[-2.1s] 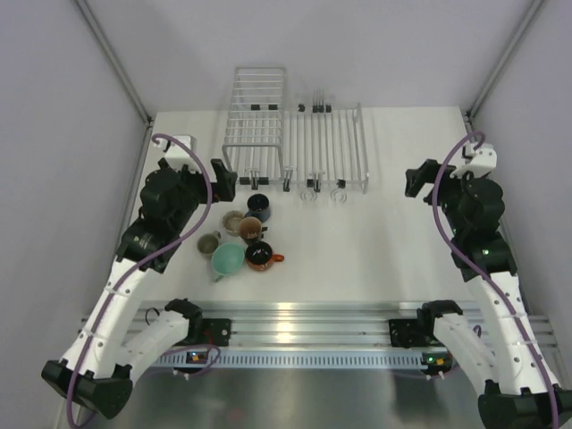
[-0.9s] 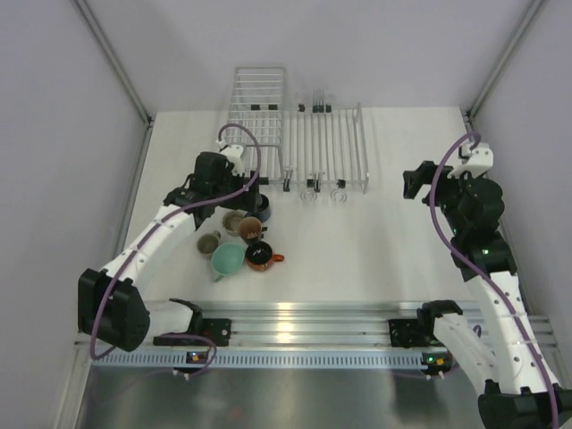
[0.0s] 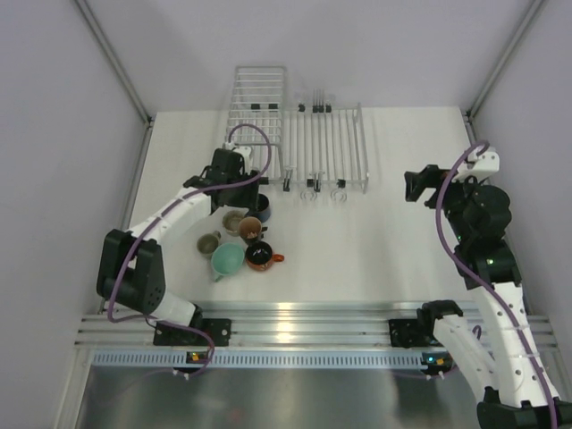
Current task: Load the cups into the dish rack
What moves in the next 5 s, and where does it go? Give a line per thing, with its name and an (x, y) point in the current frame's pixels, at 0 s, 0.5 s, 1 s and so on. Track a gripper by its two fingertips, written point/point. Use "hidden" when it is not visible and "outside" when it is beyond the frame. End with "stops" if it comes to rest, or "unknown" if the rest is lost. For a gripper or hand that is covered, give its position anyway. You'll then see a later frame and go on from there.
dark blue mug: (258, 207) (258, 207) (259, 208) (258, 204) (266, 188) (288, 176) (299, 171) (307, 173) (323, 180) (331, 180) (337, 180)
robot's left gripper: (241, 201)/(258, 202) (245, 202)/(253, 202) (249, 202)/(250, 202) (248, 202)/(249, 202) (248, 183)/(248, 183) (270, 172)/(270, 172) (281, 162)/(281, 162) (291, 165)/(291, 165) (307, 171)/(307, 171) (319, 173)/(319, 173) (322, 171)/(322, 171)
robot's right gripper: (408, 172)/(443, 173) (408, 172)/(444, 173) (408, 172)/(444, 173) (409, 172)/(444, 173) (408, 172)/(443, 173) (383, 179)/(411, 171) (375, 190)/(379, 164) (355, 196)/(353, 168) (343, 190)/(343, 163) (334, 190)/(334, 165) (334, 183)/(337, 166)

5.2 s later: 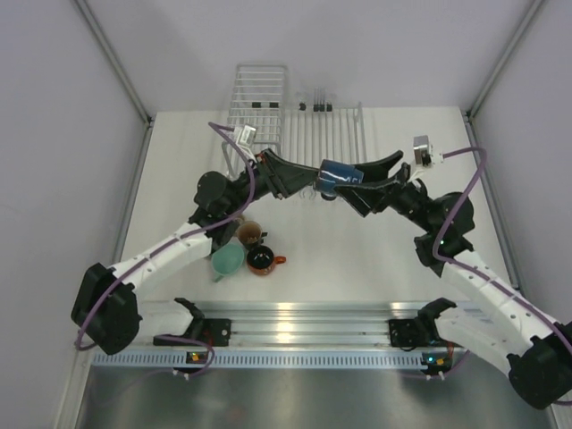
dark blue mug: (340, 180) (346, 122) (338, 104) (336, 117) (340, 133) (340, 136) stops
robot's left gripper: (321, 170)/(321, 171) (295, 164)/(304, 167) (258, 154)/(282, 157) (248, 151)/(273, 155) (246, 161)/(270, 166) (240, 157)/(263, 160) (237, 156)/(261, 158) (235, 155)/(260, 157) (232, 155)/(256, 156) (228, 157)/(256, 159) (230, 201)/(260, 202)
robot's right gripper: (335, 182)/(341, 166) (343, 144)/(359, 132) (322, 83)/(344, 79) (330, 118)/(349, 114) (331, 131)/(350, 128) (332, 137)/(350, 134) (332, 135)/(351, 132) (330, 136)/(351, 133) (335, 114)/(359, 111) (355, 123)/(382, 121) (379, 166)/(406, 165)

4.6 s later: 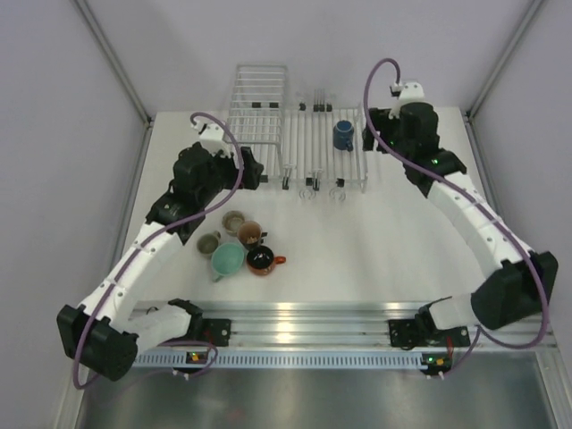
black mug with brown interior: (251, 234) (251, 234) (251, 234) (251, 234) (251, 234) (254, 232) (258, 225) (271, 207) (287, 199) (303, 197) (318, 194)
robot's left gripper: (231, 162)/(261, 165) (230, 213)/(260, 214) (224, 225)/(252, 222) (227, 229)/(249, 227) (231, 233)/(248, 233) (244, 228)/(245, 228) (246, 226)/(247, 226) (249, 204)/(250, 204) (289, 195)/(290, 195) (302, 188)/(302, 188) (308, 191)/(308, 191)
robot's right gripper: (365, 132)/(393, 130) (379, 177)/(407, 176) (384, 180)/(412, 178) (385, 185)/(413, 184) (387, 185)/(415, 184) (388, 186)/(416, 185) (387, 187)/(415, 186) (386, 186)/(414, 185) (357, 187)/(375, 177) (360, 212)/(367, 188) (356, 211)/(363, 185)

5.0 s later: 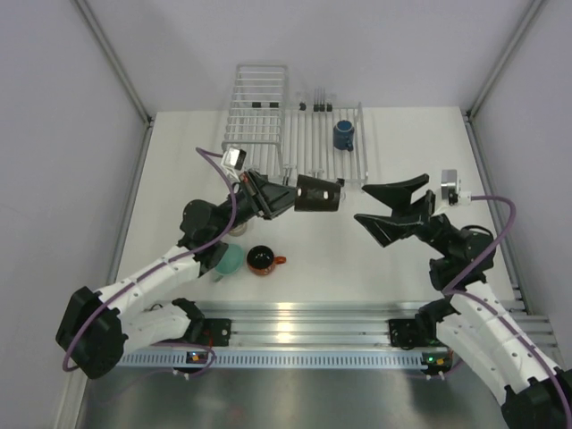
black mug with brown interior: (317, 194) (329, 195) (339, 198) (341, 197) (341, 195) (342, 193) (342, 191) (340, 179) (337, 144) (336, 154) (337, 159)
robot's left gripper: (307, 190)/(307, 190) (319, 194)/(318, 194) (329, 196)/(329, 196) (330, 197)/(330, 196) (332, 194)/(332, 194) (334, 198)/(333, 195) (325, 197)/(324, 193) (302, 184)/(303, 180) (269, 175)/(280, 175) (249, 184)/(263, 184) (242, 190)/(257, 190)
robot's right gripper: (357, 211)/(364, 185) (349, 214)/(354, 186) (337, 213)/(342, 188) (337, 208)/(342, 187) (338, 203)/(343, 184) (338, 202)/(345, 184) (338, 201)/(345, 184) (336, 189)/(347, 175) (332, 142)/(350, 135) (333, 159)/(350, 153) (332, 158)/(349, 152)

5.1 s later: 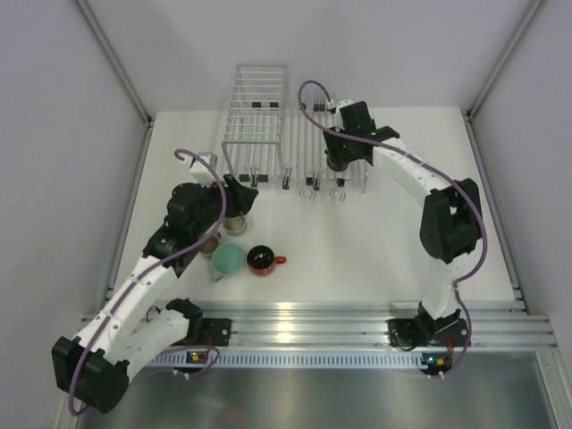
black mug with brown interior: (338, 159) (344, 161) (346, 160) stops
robot's left gripper: (242, 191)/(256, 190) (242, 193)/(256, 192) (242, 194)/(257, 193) (242, 193)/(257, 193) (241, 194)/(257, 193) (238, 198)/(256, 197) (244, 219)/(263, 220) (245, 236)/(266, 239) (242, 242)/(263, 244) (244, 247)/(261, 249) (251, 249)/(257, 250)
robot's right gripper: (333, 159)/(349, 154) (339, 161)/(355, 156) (340, 160)/(356, 154) (341, 161)/(358, 154) (342, 160)/(361, 153) (345, 152)/(366, 145) (366, 147)/(391, 141) (379, 161)/(406, 156) stops

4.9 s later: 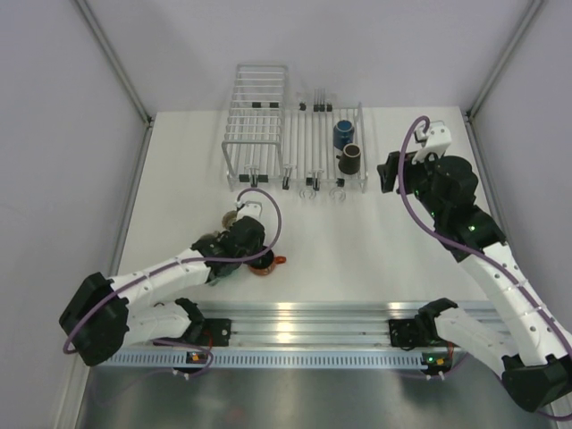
orange mug with black interior: (262, 260) (272, 251) (285, 237) (312, 198) (309, 186) (320, 187) (326, 188) (329, 189) (328, 189) (335, 182) (347, 168)
robot's left gripper: (250, 249)/(259, 251) (255, 248)/(257, 249) (272, 231)/(274, 232) (311, 197)/(312, 197) (320, 187)/(319, 186) (330, 188)/(330, 188) (336, 190)/(335, 190) (339, 191)/(339, 191) (338, 192)/(338, 191) (326, 183)/(327, 182) (302, 189)/(312, 191)
robot's right gripper: (381, 165)/(408, 159) (384, 164)/(412, 159) (383, 165)/(412, 159) (357, 184)/(381, 163) (352, 206)/(363, 170) (340, 207)/(348, 171) (324, 211)/(333, 176) (314, 204)/(323, 175) (312, 202)/(324, 173) (319, 194)/(335, 167) (328, 181)/(351, 160)

